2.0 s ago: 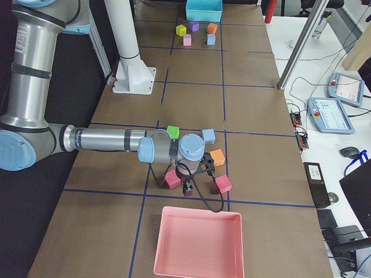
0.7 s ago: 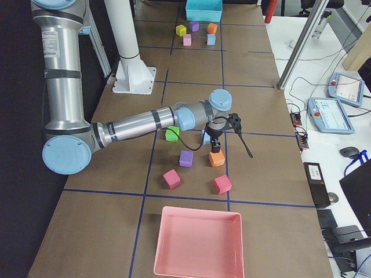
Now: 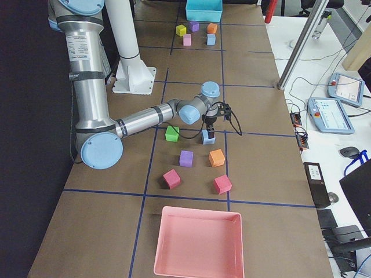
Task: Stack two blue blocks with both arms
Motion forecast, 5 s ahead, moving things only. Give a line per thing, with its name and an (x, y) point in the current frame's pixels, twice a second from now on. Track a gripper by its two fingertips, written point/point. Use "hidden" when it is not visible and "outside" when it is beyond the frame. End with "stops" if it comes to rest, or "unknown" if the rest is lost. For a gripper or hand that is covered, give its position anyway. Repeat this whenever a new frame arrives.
light blue block: (209, 136) (209, 136) (210, 131) (213, 117) (215, 99) (214, 80) (212, 80) (210, 80) hidden hidden hidden
robot's right gripper: (208, 125)/(210, 138) (206, 128)/(209, 141) (206, 132)/(208, 144) (210, 124)/(212, 132) (214, 94)/(214, 101) (213, 77)/(212, 82) (210, 77)/(209, 83) (210, 73)/(209, 81) (217, 65)/(215, 74) (226, 81)/(228, 92) (223, 120)/(230, 134)

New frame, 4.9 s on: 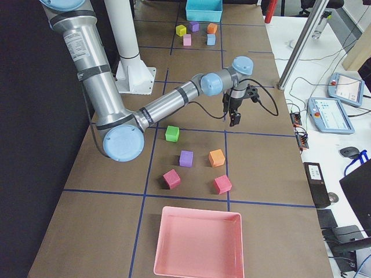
light blue block: (211, 39) (211, 39) (211, 39) (211, 39) (211, 39) (211, 40) (212, 40) (216, 44) (216, 53) (213, 66) (210, 72)
robot's left gripper: outside outside (212, 9)/(210, 14) (211, 26)/(211, 31) (210, 32)/(211, 38) (209, 36)/(209, 42) (210, 39)/(210, 43) (215, 41)/(215, 45) (215, 52)/(214, 56) (212, 67)/(211, 72) (209, 71)/(208, 76)
robot's right gripper: (225, 113)/(231, 126) (202, 155)/(210, 173) (182, 174)/(188, 194) stops

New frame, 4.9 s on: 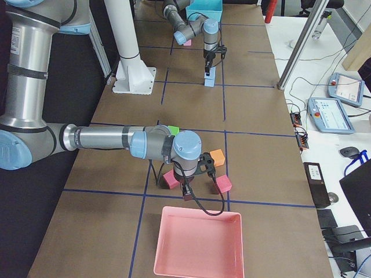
robot's left gripper: (209, 71)/(208, 76) (209, 72)/(208, 76) (209, 72)/(208, 77) (210, 70)/(209, 76) (215, 57)/(213, 65) (216, 35)/(212, 42) (216, 9)/(211, 14) outside outside stops

